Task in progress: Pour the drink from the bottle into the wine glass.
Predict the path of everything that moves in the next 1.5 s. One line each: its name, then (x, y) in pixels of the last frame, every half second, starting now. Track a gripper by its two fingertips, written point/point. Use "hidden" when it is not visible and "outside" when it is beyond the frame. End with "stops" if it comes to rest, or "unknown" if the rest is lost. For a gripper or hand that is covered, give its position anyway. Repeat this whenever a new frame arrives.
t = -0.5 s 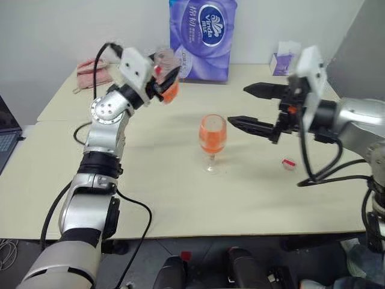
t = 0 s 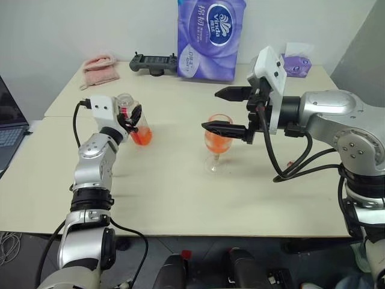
left gripper: (119, 104)/(141, 105) (120, 116)/(144, 117) (117, 118)/(145, 121) (114, 117)/(141, 122)
right gripper: (214, 95)/(201, 125) (214, 101)/(202, 131) (222, 98)/(210, 126) (237, 93)/(226, 121)

